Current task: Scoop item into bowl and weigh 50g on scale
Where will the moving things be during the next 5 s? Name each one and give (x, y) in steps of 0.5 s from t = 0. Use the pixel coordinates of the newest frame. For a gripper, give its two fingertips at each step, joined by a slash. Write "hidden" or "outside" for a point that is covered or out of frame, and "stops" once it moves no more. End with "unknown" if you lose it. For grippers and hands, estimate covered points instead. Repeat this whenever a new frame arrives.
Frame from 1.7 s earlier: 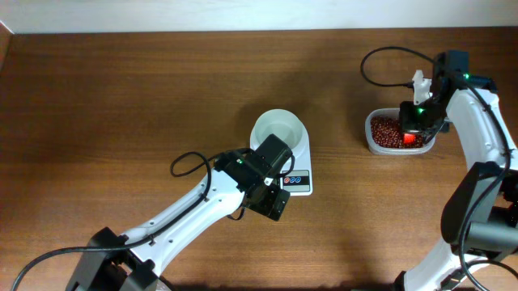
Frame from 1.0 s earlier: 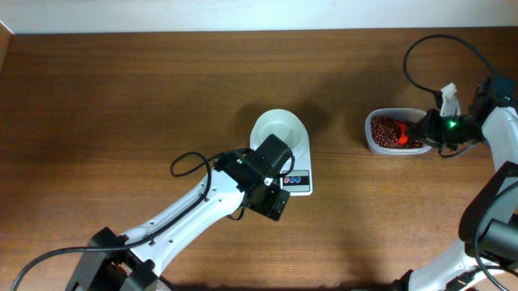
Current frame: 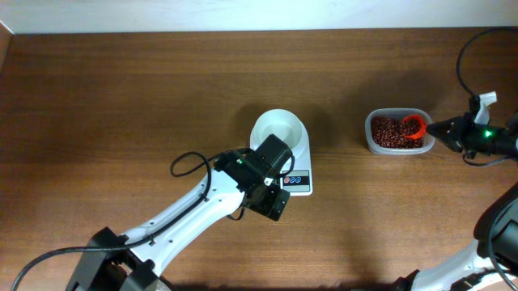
red measuring scoop: (414, 127) (416, 126) (415, 127) (405, 131) (401, 129) (413, 127) (418, 123) (398, 118) (360, 116) (304, 116) (290, 116)
robot's right gripper: (428, 128)/(428, 128) (434, 126)/(434, 126) (432, 131)/(432, 132) (403, 130)/(403, 130) (411, 129)/(411, 129) (427, 129)/(427, 129) (435, 127)/(435, 127) (434, 122)/(434, 123) (372, 119)/(372, 119) (323, 116)/(323, 116) (306, 115)/(306, 115)

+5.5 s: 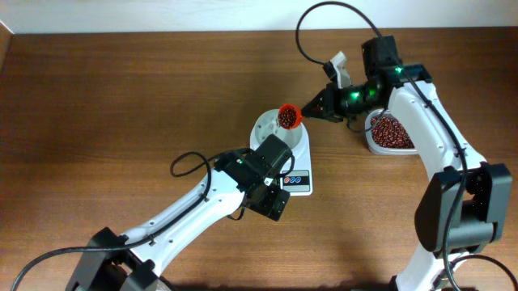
red measuring scoop: (291, 116) (293, 114) (290, 115) (286, 118) (284, 117) (317, 106) (376, 104) (412, 125) (403, 132) (397, 129) (408, 126)
robot's right gripper: (304, 113)/(304, 113) (307, 109)/(307, 109) (303, 113)/(303, 113) (296, 119)/(296, 119) (293, 118)/(293, 117) (306, 103)/(306, 103) (401, 103)/(401, 103) (426, 118)/(426, 118) (397, 129)/(397, 129) (405, 123)/(405, 123) (423, 123)/(423, 123)

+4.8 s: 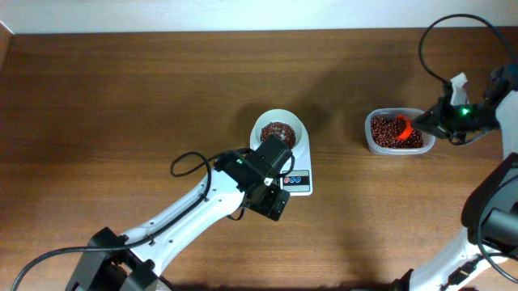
red measuring scoop: (403, 128) (409, 124) (412, 124) (410, 116) (405, 107) (412, 108) (421, 111) (430, 115) (431, 103) (383, 96) (330, 101)
robot's right gripper: (413, 124)/(414, 125) (424, 122)/(424, 122) (427, 124)/(427, 124) (426, 121)/(426, 121) (424, 109)/(424, 109) (437, 120)/(437, 120) (416, 129)/(416, 129) (449, 121)/(449, 121) (451, 109)/(451, 109) (401, 100)/(401, 100) (347, 103)/(347, 103)

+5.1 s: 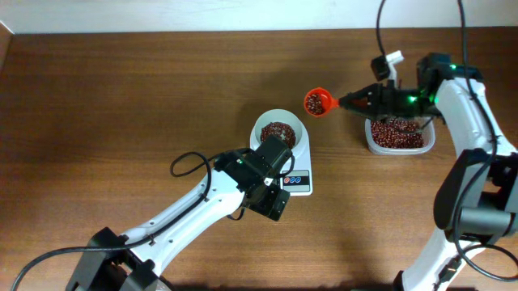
red measuring scoop: (320, 102) (305, 112) (290, 122) (287, 121) (289, 118) stops
robot's right gripper: (339, 102)/(339, 102) (308, 116)/(308, 116) (301, 120)/(301, 120) (302, 115)/(302, 115) stops

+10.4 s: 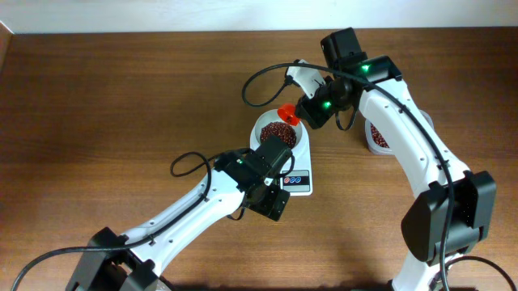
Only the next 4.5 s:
red measuring scoop: (289, 114) (289, 110) (290, 109) (290, 113) (293, 112) (323, 101) (353, 90) (389, 81) (409, 63) (411, 111)
robot's right gripper: (297, 114)/(297, 114) (297, 114)/(297, 114) (298, 108)/(298, 108) (298, 112)/(298, 112) (296, 116)/(296, 115) (295, 114)/(295, 114) (353, 87)/(353, 87) (406, 94)/(406, 94) (416, 65)/(416, 65) (419, 107)/(419, 107)

